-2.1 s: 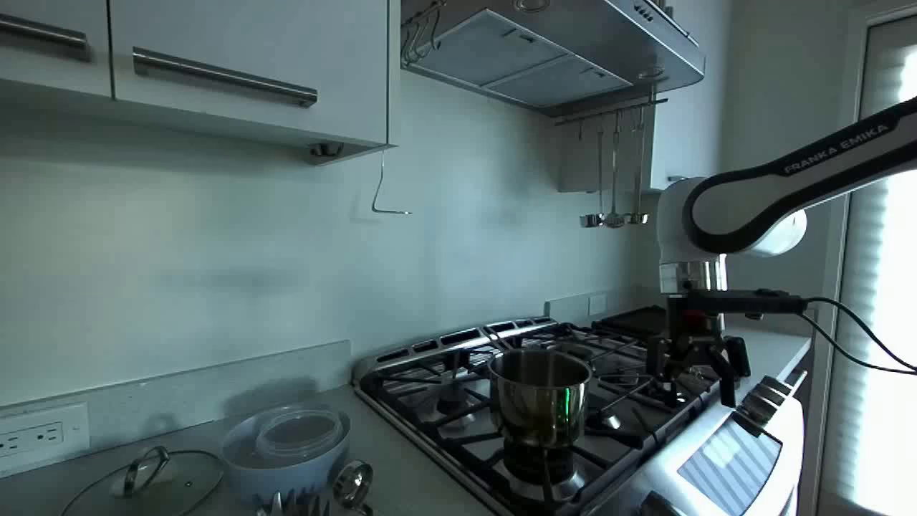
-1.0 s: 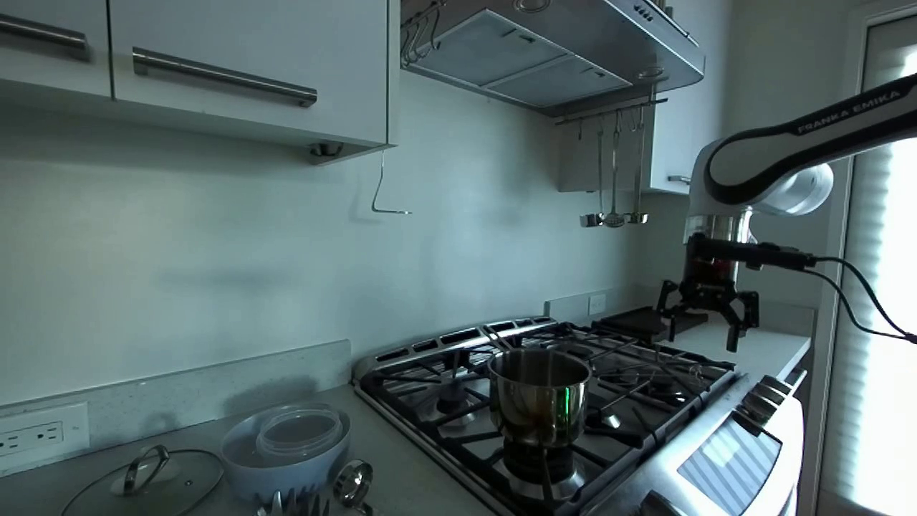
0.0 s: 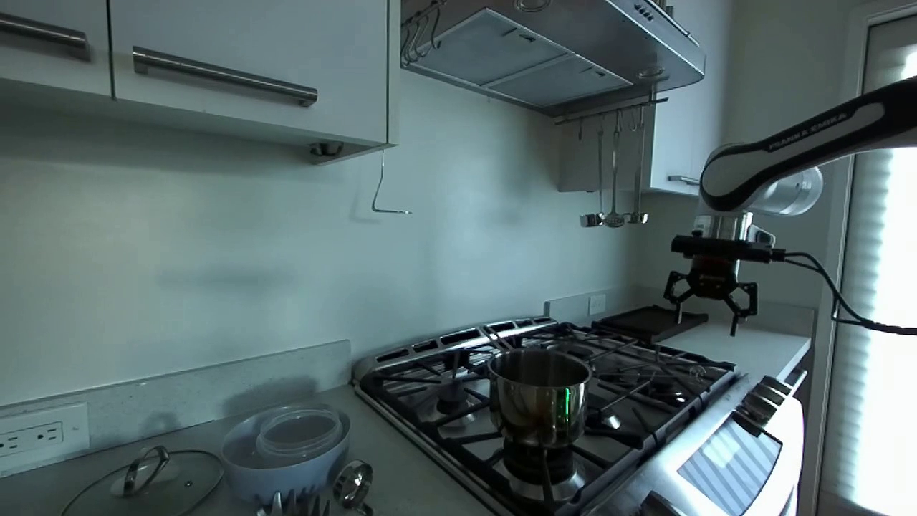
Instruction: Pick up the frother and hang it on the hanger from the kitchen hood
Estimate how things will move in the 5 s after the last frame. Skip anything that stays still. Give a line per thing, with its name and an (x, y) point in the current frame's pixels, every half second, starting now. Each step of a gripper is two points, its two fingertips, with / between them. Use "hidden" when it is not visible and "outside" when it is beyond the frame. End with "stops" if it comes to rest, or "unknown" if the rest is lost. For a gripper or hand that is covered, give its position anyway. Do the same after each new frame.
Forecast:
metal wire frother: (656, 377) (656, 377) (656, 377) (656, 377) (656, 377) (656, 376) (655, 374) (654, 362) (654, 340) (646, 312) (621, 273)
gripper: (730, 335)/(679, 324) (713, 351)/(671, 340) (701, 369)/(662, 359) (692, 375)/(657, 363) (676, 380)/(659, 372) (668, 379)/(666, 378) (667, 378)/(666, 378) (660, 371)/(659, 371) (664, 350)/(663, 350) (664, 314)/(662, 313) (634, 276)/(633, 275)

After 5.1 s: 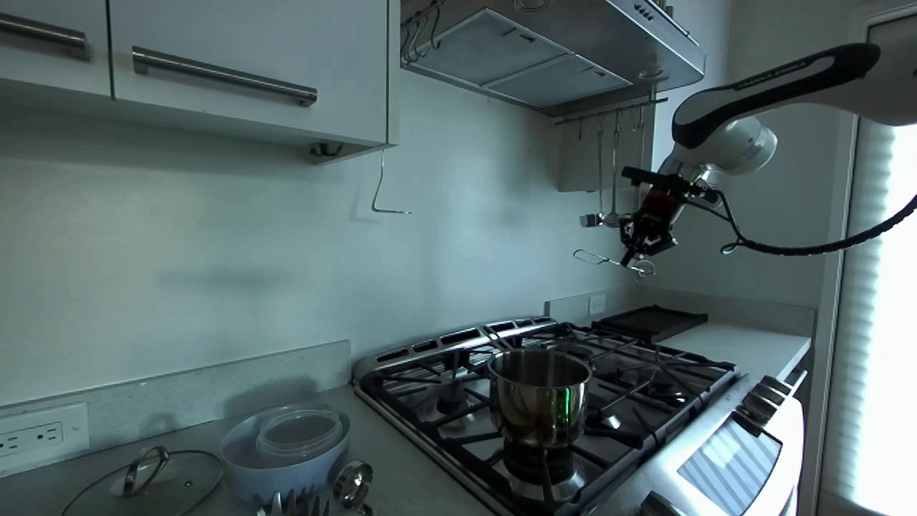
metal wire frother: (615, 262) (605, 256) (595, 239) (573, 204) (563, 190) (554, 184) (528, 165) (507, 149) (491, 136) (478, 128) (470, 116)
gripper: (626, 269)/(625, 268) (619, 266)/(618, 265) (605, 247)/(604, 246) (584, 214)/(582, 213) (574, 206)/(573, 205) (568, 202)/(567, 201) (535, 182)/(535, 181) (517, 171)/(517, 171) (498, 158)/(497, 157) (485, 152)/(485, 151) (477, 141)/(476, 140)

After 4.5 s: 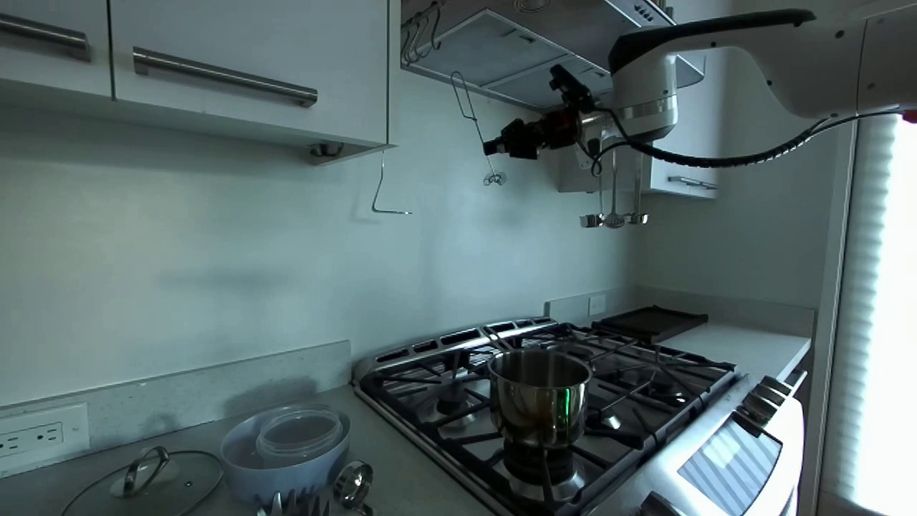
metal wire frother: (477, 128) (469, 115) (466, 105) (463, 97) (461, 97) (458, 96) (456, 101) (455, 104) (454, 104) (454, 109) (453, 114)
gripper: (485, 151)/(484, 150) (476, 140)/(476, 139) (472, 127)/(472, 126) (470, 122)/(470, 121) (467, 122)/(467, 121) (465, 119)/(465, 118) (463, 124)/(463, 123) (463, 130)/(463, 128) (462, 129)/(462, 127) (463, 136)/(460, 125) (471, 146)/(464, 118)

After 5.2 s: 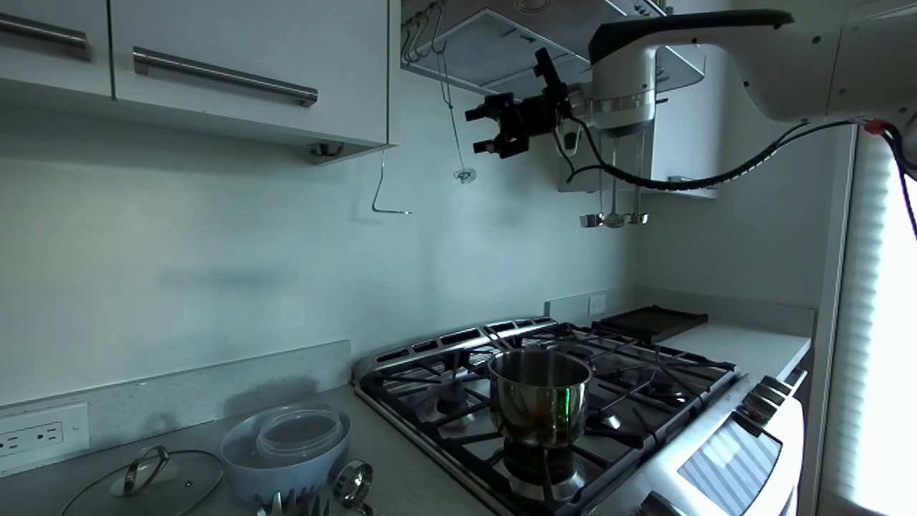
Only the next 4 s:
metal wire frother: (453, 116) (432, 122) (429, 120) (420, 117) (450, 119) (413, 118) (437, 121) (444, 122) (415, 118)
gripper: (474, 148)/(466, 118) (487, 156)/(478, 126) (517, 183)/(496, 152) (535, 188)/(512, 154) (543, 186)/(517, 150) (565, 193)/(540, 160) (563, 187)/(550, 160) (577, 165)/(571, 143) (604, 157)/(601, 135)

